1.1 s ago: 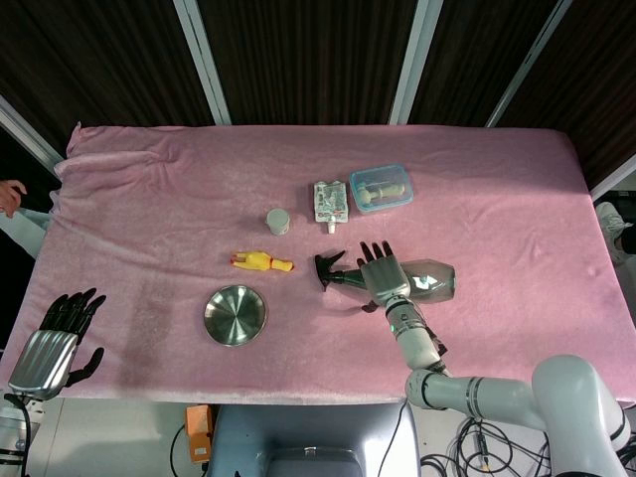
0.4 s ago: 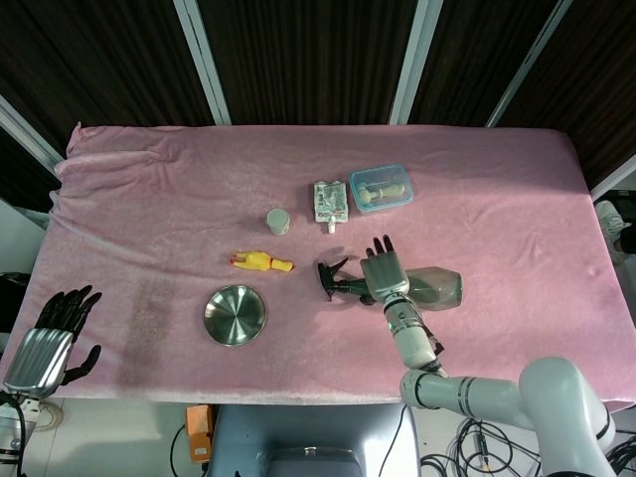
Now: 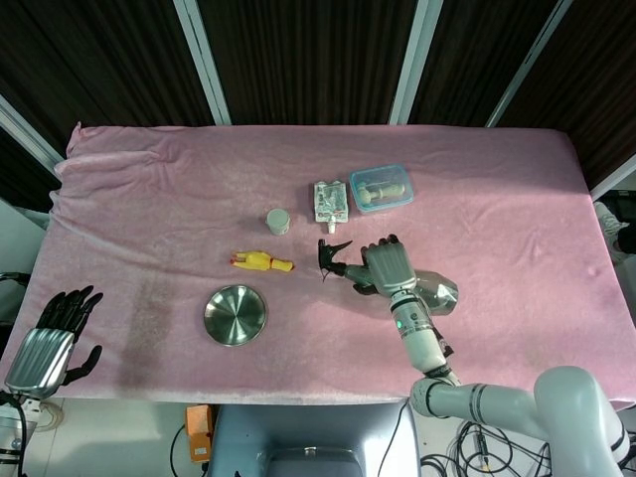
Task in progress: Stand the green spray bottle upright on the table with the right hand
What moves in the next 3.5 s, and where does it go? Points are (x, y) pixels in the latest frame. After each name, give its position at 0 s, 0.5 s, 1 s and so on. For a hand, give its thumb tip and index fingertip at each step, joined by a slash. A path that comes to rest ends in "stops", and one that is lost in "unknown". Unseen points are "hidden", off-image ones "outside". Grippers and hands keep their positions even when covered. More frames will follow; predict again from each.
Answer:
green translucent spray bottle: (400, 282) (387, 269) (396, 272) (396, 267) (396, 263) (392, 264) (382, 262) (381, 261)
right robot hand: (354, 286)/(364, 248) (364, 267)/(379, 245) (395, 274)/(406, 253) (396, 262)/(406, 237) (394, 258)/(404, 218) (393, 269)/(410, 213) (402, 281)/(418, 218) (480, 342)/(498, 275)

